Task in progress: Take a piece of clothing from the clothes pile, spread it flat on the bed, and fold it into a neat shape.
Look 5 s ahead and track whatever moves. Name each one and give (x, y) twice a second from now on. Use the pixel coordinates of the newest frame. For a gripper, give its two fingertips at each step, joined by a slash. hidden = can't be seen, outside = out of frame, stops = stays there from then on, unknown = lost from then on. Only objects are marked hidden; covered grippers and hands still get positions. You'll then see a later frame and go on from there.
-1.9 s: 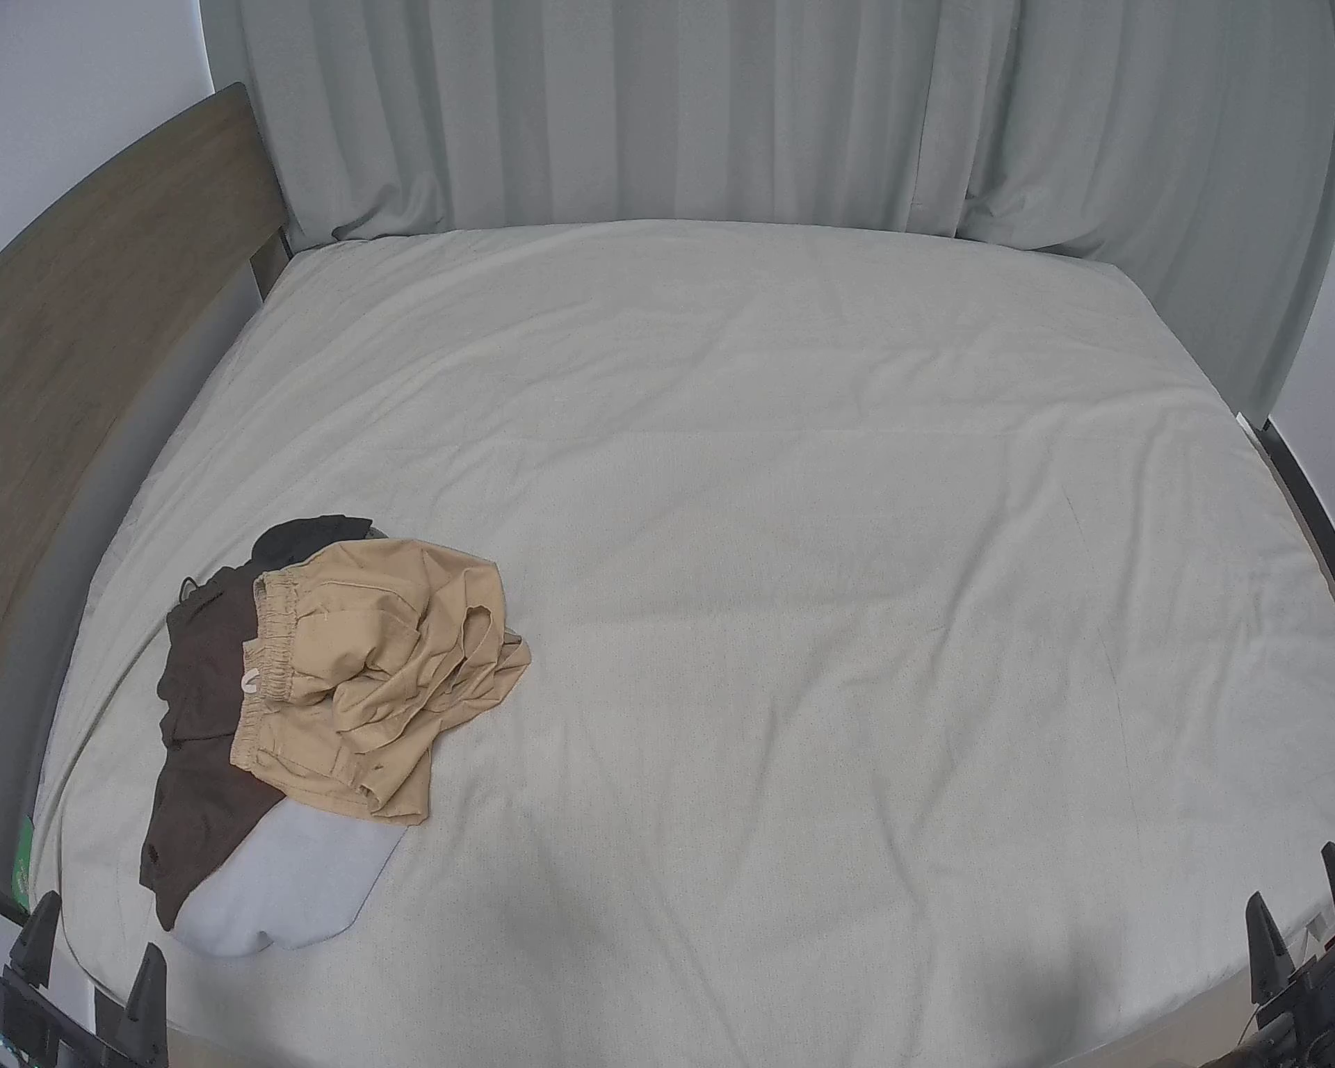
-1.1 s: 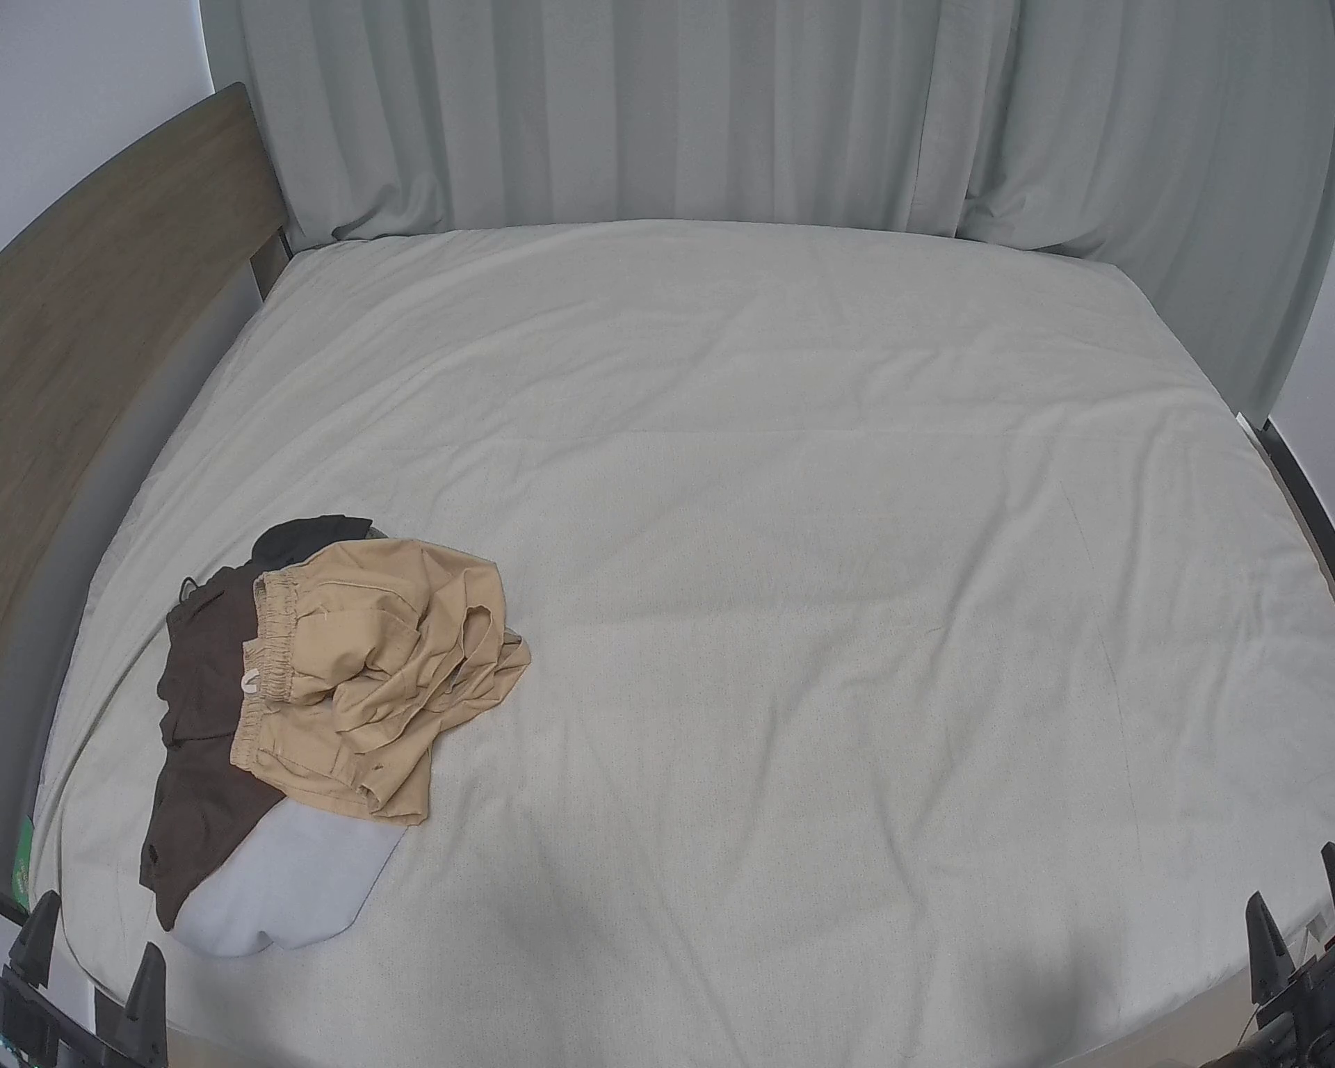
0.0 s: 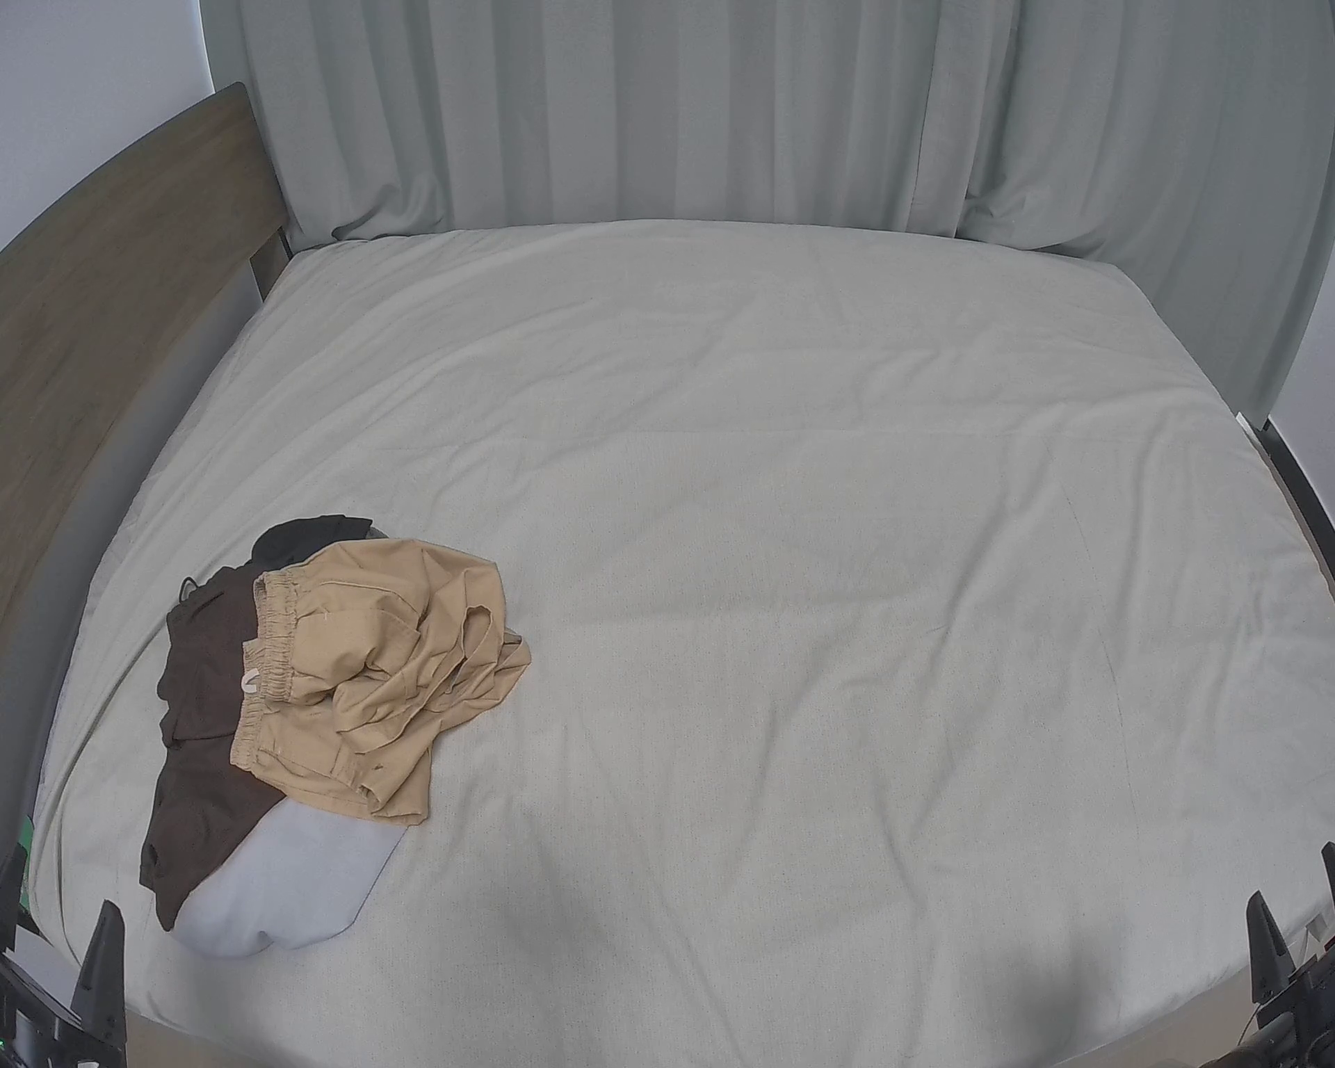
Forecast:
robot's left gripper: (25, 848)/(112, 905) (56, 844)/(142, 900) (94, 836)/(157, 875) (122, 766)/(186, 780) (167, 724)/(233, 727) (182, 717)/(242, 712) (189, 691)/(249, 676) (204, 671)/(256, 650) (218, 651)/(270, 629) (241, 634)/(291, 611) (275, 625)/(326, 604)

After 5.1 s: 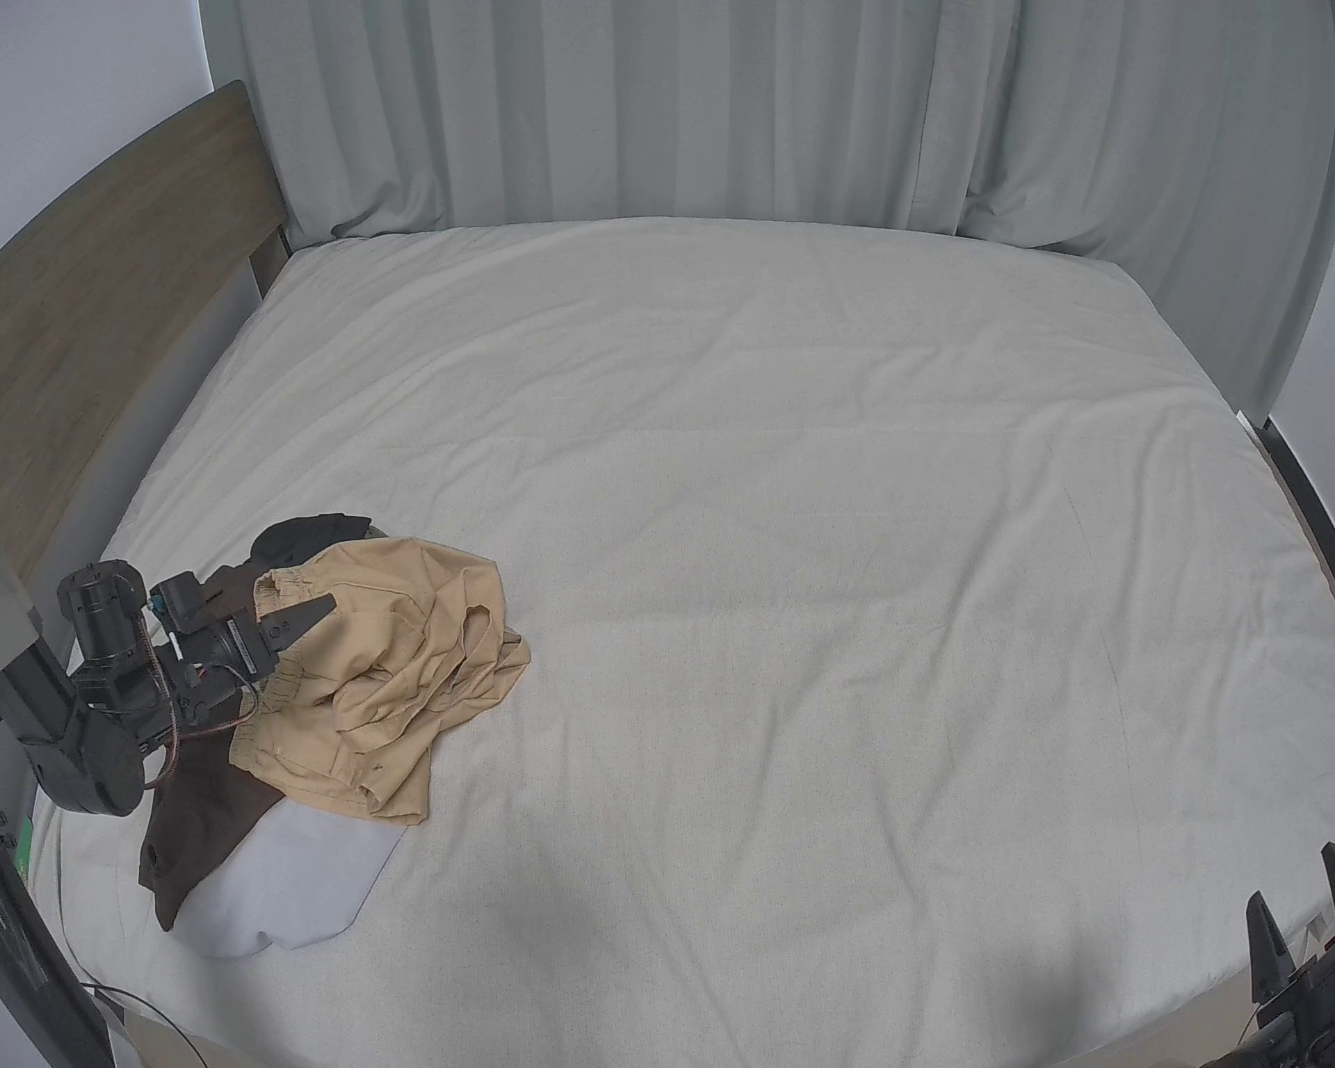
robot's left gripper: (282, 626)/(334, 605) (293, 618)/(348, 598) (308, 617)/(364, 598) (334, 609)/(337, 607) (331, 621)/(341, 617) (323, 633)/(370, 618) (338, 618)/(341, 616) (339, 610)/(342, 609) (332, 616)/(335, 616) (317, 561)/(319, 558) (311, 532)/(312, 526)

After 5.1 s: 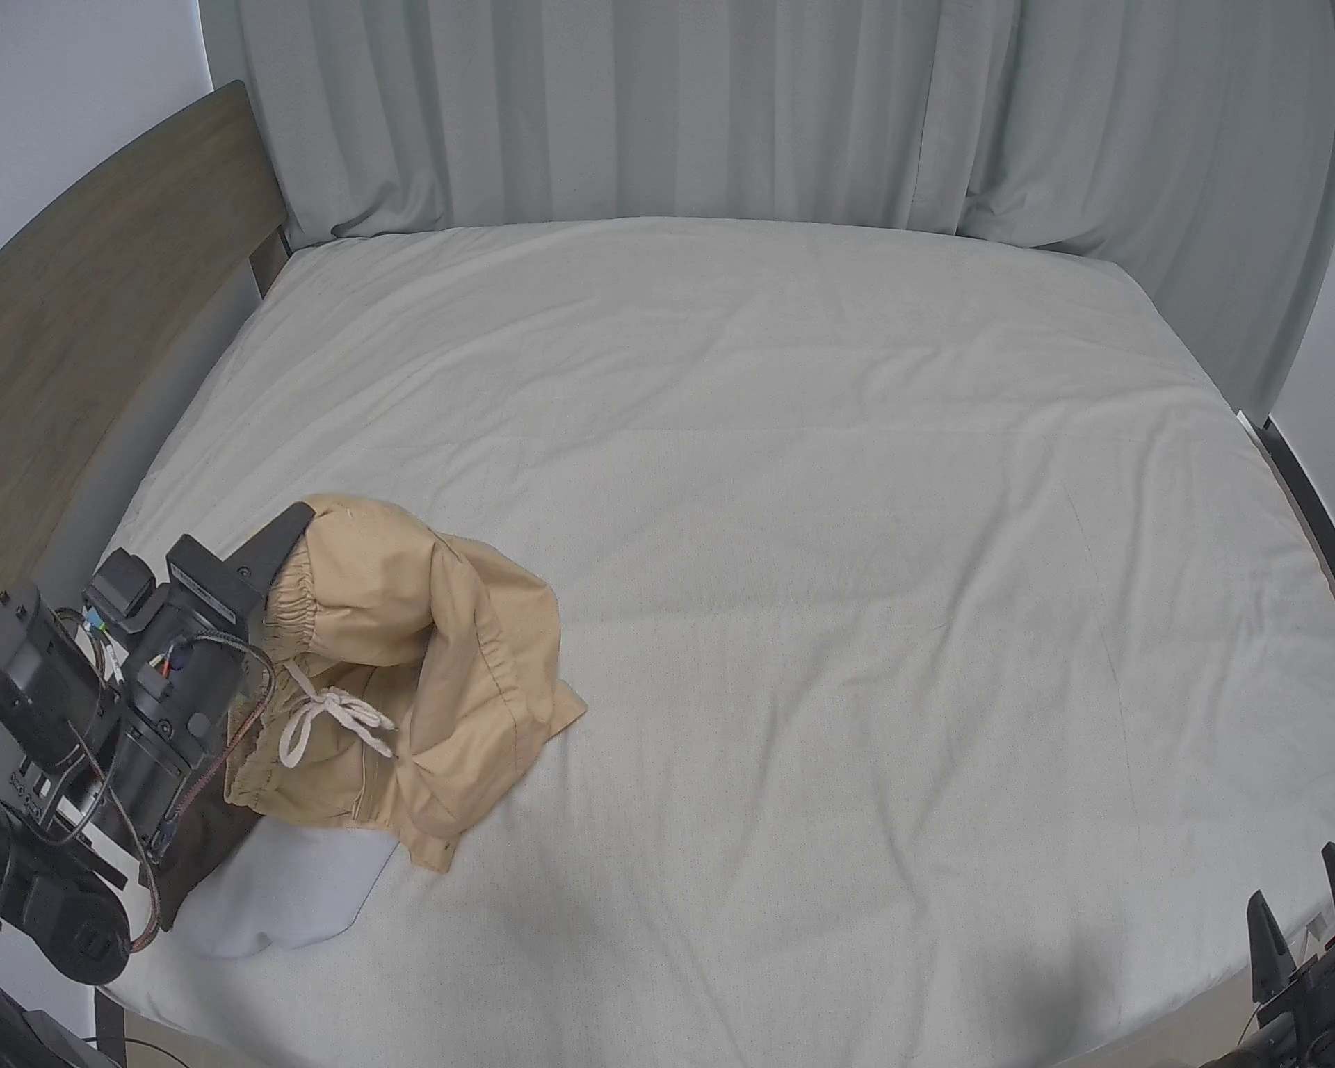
tan drawstring shorts: (398, 676) (409, 676) (417, 684) (452, 707) (530, 741) (729, 727) (928, 713) (744, 750) (695, 793) (685, 794) (675, 794)
robot's left gripper: (305, 522)/(306, 516) (291, 445)/(290, 437) (266, 384)/(264, 374) (326, 435)/(325, 426) (566, 564)/(569, 557) (1001, 593)/(1008, 588) (912, 348)/(916, 338) (652, 539)/(656, 534) (592, 649)/(597, 648) (544, 645)/(549, 649) (481, 656)/(484, 661)

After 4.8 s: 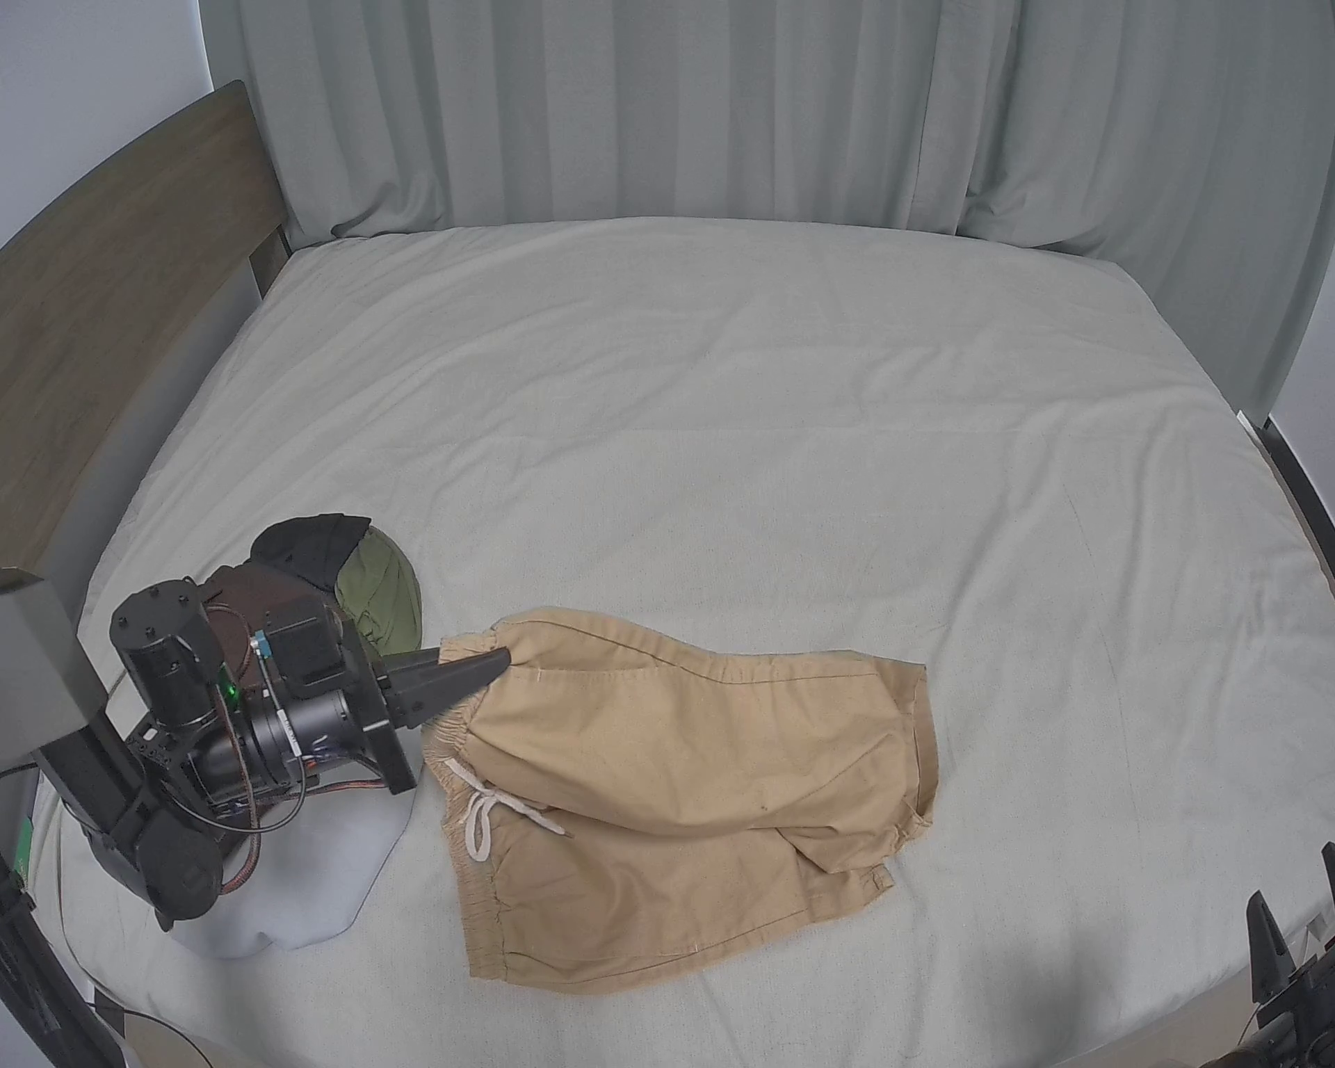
robot's left gripper: (503, 653)/(506, 658) (468, 678)/(471, 684) (466, 677)/(469, 683) (467, 681)/(470, 686) (468, 682)/(471, 687) (469, 682)/(472, 688) (468, 681)/(471, 686) (468, 679)/(470, 684) (466, 681)/(468, 686) (464, 633)/(467, 637) (461, 642)/(464, 646)
robot's right gripper: (1258, 893)/(1327, 845) (1257, 894)/(1327, 845) (1257, 894)/(1327, 845) (1260, 891)/(1331, 838) outside (1230, 837)/(1289, 760) (1155, 871)/(1216, 794) (1103, 816)/(1161, 751) (1066, 756)/(1103, 739) (1015, 747)/(1057, 745) (983, 710)/(1024, 739)

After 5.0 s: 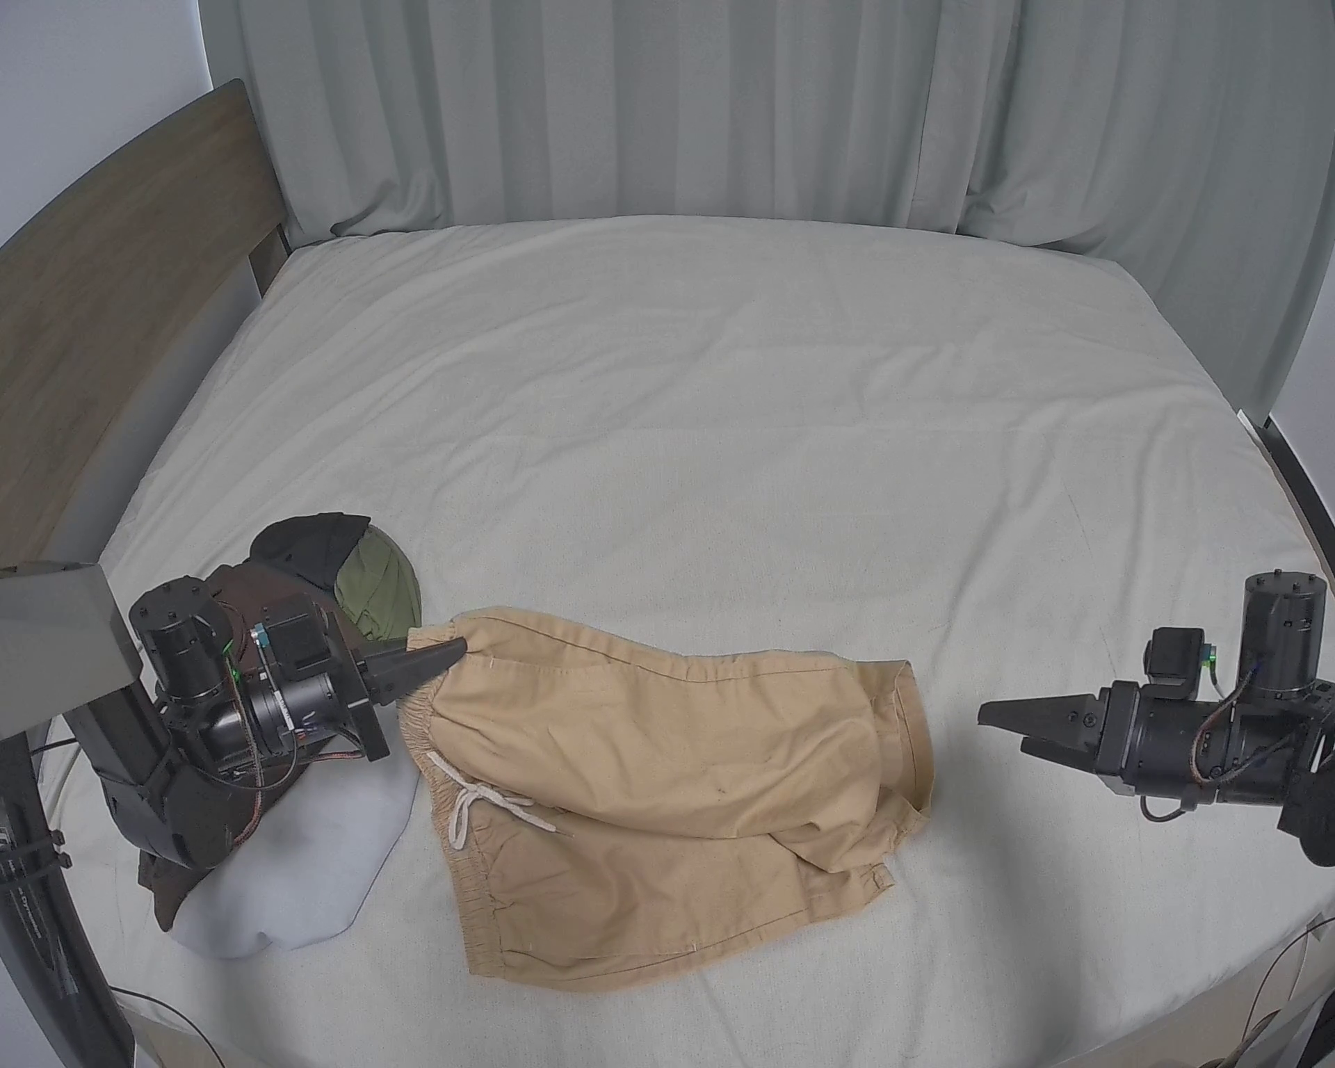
robot's left gripper: (461, 642)/(464, 646) (461, 646)/(464, 650) (462, 646)/(465, 650) (462, 645)/(465, 649) (463, 646)/(466, 650) (464, 646)/(467, 651) (462, 646)/(465, 650) (456, 642)/(459, 647) (455, 642)/(458, 646) (456, 647)/(459, 651) (461, 674)/(464, 679)
robot's right gripper: (983, 710)/(1024, 739) (933, 691)/(978, 740) (887, 691)/(930, 749) (874, 691)/(908, 760) (876, 683)/(901, 756) (887, 721)/(888, 724) (933, 708)/(934, 710) (959, 758)/(959, 760) (988, 755)/(988, 757) (953, 826)/(953, 827) (916, 866)/(917, 867)

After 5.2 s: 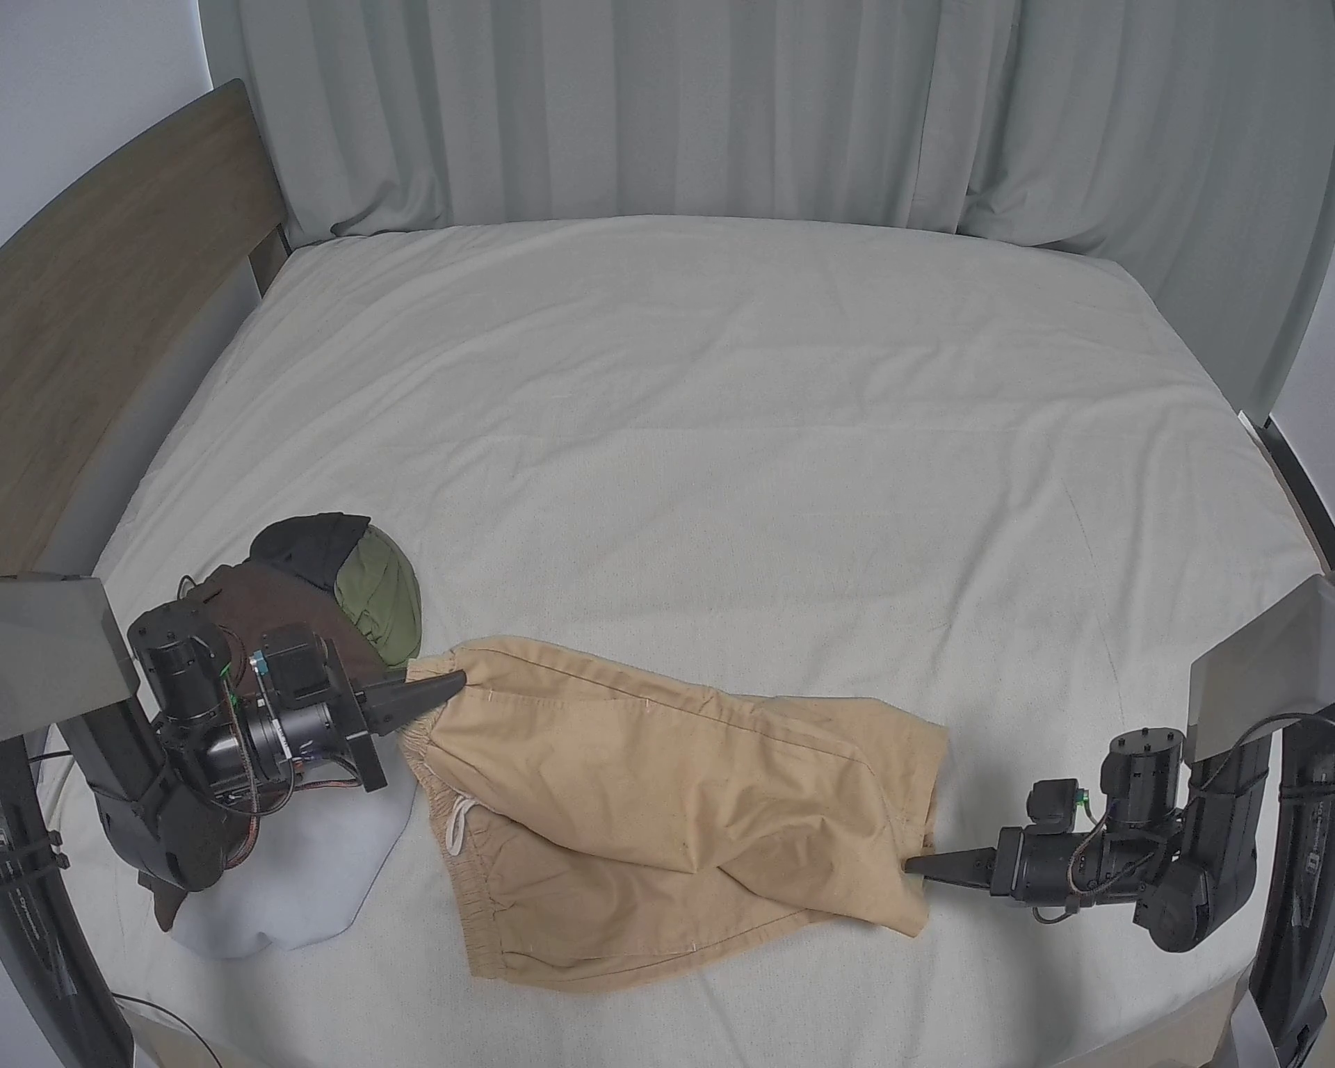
robot's right gripper: (910, 863)/(919, 867) (889, 814)/(923, 839) (875, 797)/(911, 827) (893, 769)/(925, 799) (901, 758)/(934, 789) (883, 773)/(918, 804) (877, 785)/(914, 817) (870, 753)/(906, 793) (898, 767)/(900, 769) (947, 730)/(947, 732) (947, 727)/(949, 732)

